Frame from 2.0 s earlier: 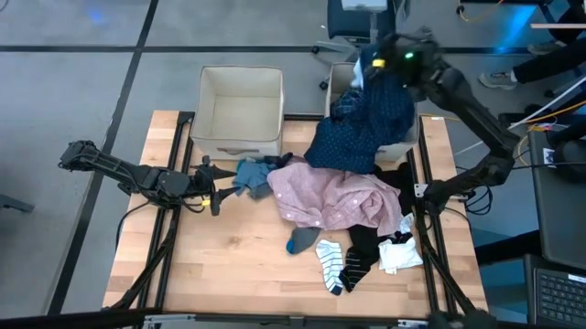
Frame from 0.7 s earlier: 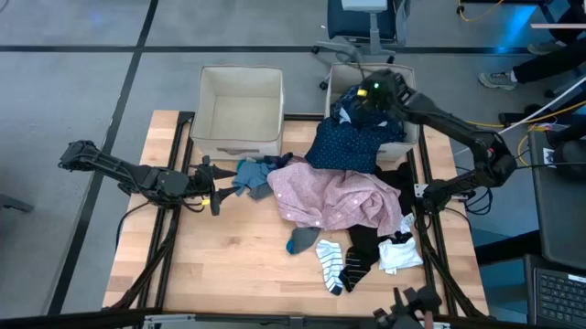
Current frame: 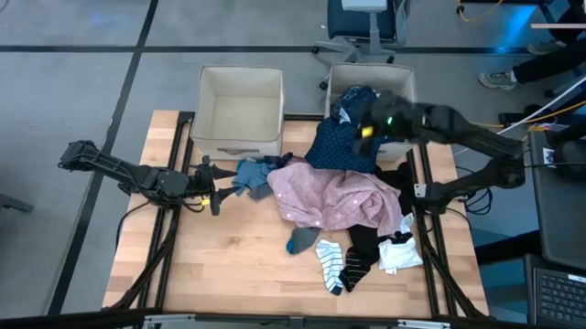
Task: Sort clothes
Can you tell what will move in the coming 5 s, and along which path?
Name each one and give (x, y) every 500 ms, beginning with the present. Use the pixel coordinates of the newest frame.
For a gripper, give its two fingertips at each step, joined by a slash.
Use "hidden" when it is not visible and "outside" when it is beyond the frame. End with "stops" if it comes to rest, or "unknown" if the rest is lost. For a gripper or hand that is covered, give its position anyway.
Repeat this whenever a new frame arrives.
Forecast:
navy dotted shirt: (355, 129) (355, 129) (355, 129) (359, 120) (364, 111) (367, 107) (368, 110) stops
robot's right gripper: (348, 131)/(356, 115) (347, 172)/(351, 156) (347, 163)/(350, 150) (354, 149)/(356, 144) (358, 112)/(358, 112) (387, 72)/(388, 71) (372, 86)/(382, 80) (355, 98)/(369, 84) (326, 171)/(331, 153) (320, 195)/(322, 178) (297, 200)/(299, 184)

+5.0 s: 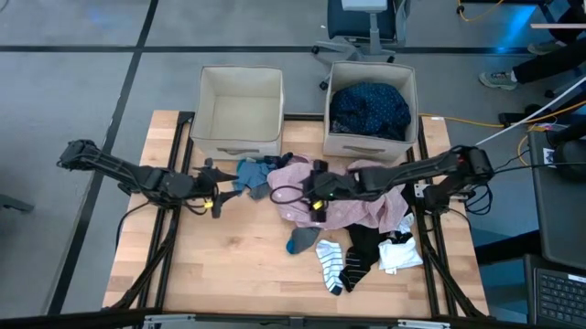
blue-gray cloth: (253, 176) (253, 176) (251, 177) (251, 177) (253, 177) (283, 156) (320, 127) (336, 113) (344, 108) stops
robot's left gripper: (239, 178)/(242, 190) (239, 173)/(244, 184) (237, 172)/(243, 182) (237, 172)/(243, 182) (237, 172)/(243, 182) (237, 172)/(243, 182) (237, 172)/(243, 182) (237, 172)/(243, 182) (237, 172)/(243, 182) (235, 173)/(240, 183) (227, 164)/(235, 172)
robot's right gripper: (297, 200)/(299, 184) (267, 186)/(271, 170) (259, 173)/(267, 160) (264, 170)/(266, 165) (265, 164)/(265, 164) (284, 143)/(284, 143) (343, 88)/(344, 88) (361, 80)/(362, 80) (351, 93)/(354, 92) (341, 98)/(351, 89) (303, 160)/(309, 147)

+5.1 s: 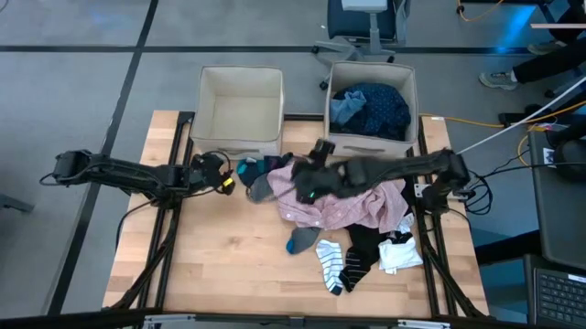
teal sock: (251, 168) (251, 168) (253, 176) (252, 177) (252, 177) (252, 177) (254, 176) (255, 180) (254, 188) stops
dark sock with teal patches: (250, 172) (250, 172) (253, 180) (252, 181) (251, 182) (251, 182) (254, 181) (257, 184) (261, 192) stops
robot's left gripper: (224, 164)/(233, 171) (230, 167)/(238, 175) (240, 190)/(244, 198) (233, 187)/(238, 195) (236, 180)/(241, 189) (238, 180)/(242, 190) (244, 183)/(245, 188) (251, 188)/(251, 188) (246, 195)/(246, 195) (246, 189)/(246, 189) (246, 189)/(246, 189)
robot's right gripper: (298, 170)/(304, 156) (296, 178)/(300, 165) (296, 180)/(300, 166) (294, 184)/(297, 171) (292, 184)/(295, 170) (292, 185)/(295, 172) (292, 185)/(295, 172) (292, 185)/(295, 172) (277, 189)/(279, 176) (251, 196)/(254, 182) (252, 187)/(252, 186)

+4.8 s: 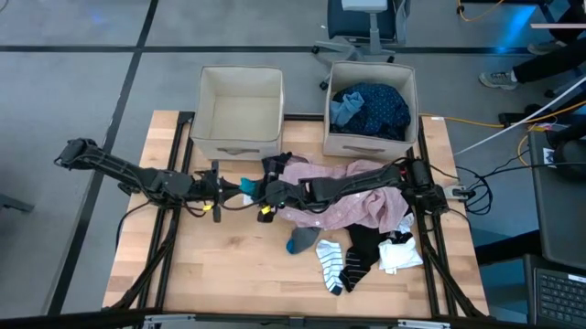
teal sock: (253, 188) (254, 188) (295, 149) (336, 111) (339, 116) (342, 119) stops
dark sock with teal patches: (263, 195) (263, 195) (263, 195) (263, 195) (263, 195) (263, 195) (263, 195) (262, 194) (262, 194) (274, 182) (320, 125)
robot's right gripper: (251, 190)/(253, 183) (256, 183)/(256, 183) (302, 142)/(302, 141) (349, 109)/(349, 108) (354, 112)/(355, 111) (347, 116)/(356, 107) (285, 167)/(289, 151) (263, 198)/(263, 183) (267, 191)/(267, 189) (270, 178)/(270, 178) (327, 113)/(327, 113)

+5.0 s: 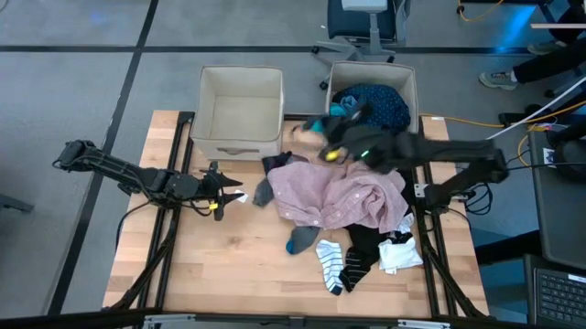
dark sock with teal patches: (320, 125) (344, 102) (345, 101) (343, 107) stops
gray sock: (266, 192) (266, 192) (266, 192) (266, 192) (266, 192) (266, 192) (266, 192) (266, 192) (272, 195) (275, 202) (275, 202)
gray sock with teal toe: (303, 239) (303, 239) (303, 239) (303, 239) (303, 239) (303, 239) (303, 239) (304, 239) (309, 240) (314, 245) (314, 245)
white striped sock: (331, 266) (331, 266) (331, 266) (331, 266) (331, 266) (331, 266) (331, 266) (331, 266) (331, 266) (340, 274) (340, 274)
robot's left gripper: (243, 184)/(245, 193) (243, 182)/(244, 191) (241, 162)/(245, 171) (237, 142)/(243, 150) (243, 149)/(247, 158) stops
robot's right gripper: (327, 113)/(327, 113) (366, 82)/(366, 82) (353, 100)/(353, 99) (350, 111)/(350, 111) (353, 109)/(361, 102) (333, 133)/(343, 120) (292, 177)/(296, 162) (277, 182)/(280, 168) (292, 194)/(294, 181) (292, 186)/(294, 171) (282, 163)/(288, 151)

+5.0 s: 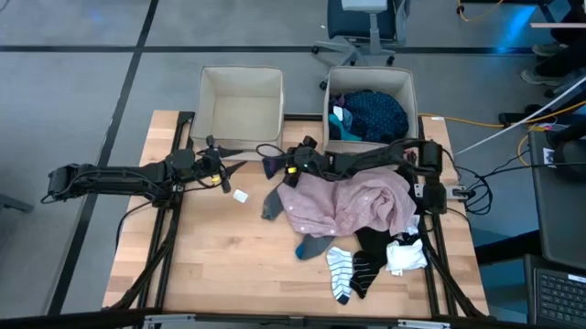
dark sock with purple toe: (276, 164) (277, 165) (283, 158) (305, 134) (341, 101) (348, 95) stops
robot's left gripper: (243, 152)/(247, 161) (243, 152)/(247, 161) (243, 152)/(247, 161) (243, 152)/(247, 161) (243, 152)/(247, 161) (245, 155)/(247, 164) (245, 155)/(247, 164) (245, 154)/(248, 163) (245, 157)/(248, 166) (246, 164)/(248, 173) (246, 164)/(248, 173)
robot's right gripper: (282, 163)/(288, 151) (282, 162)/(286, 155) (285, 156)/(286, 154) (334, 109)/(335, 108) (361, 83)/(363, 82) (356, 99)/(366, 92) (332, 140)/(341, 126) (297, 194)/(299, 179) (290, 215)/(288, 199) (302, 251)/(297, 236) (302, 255)/(298, 244)

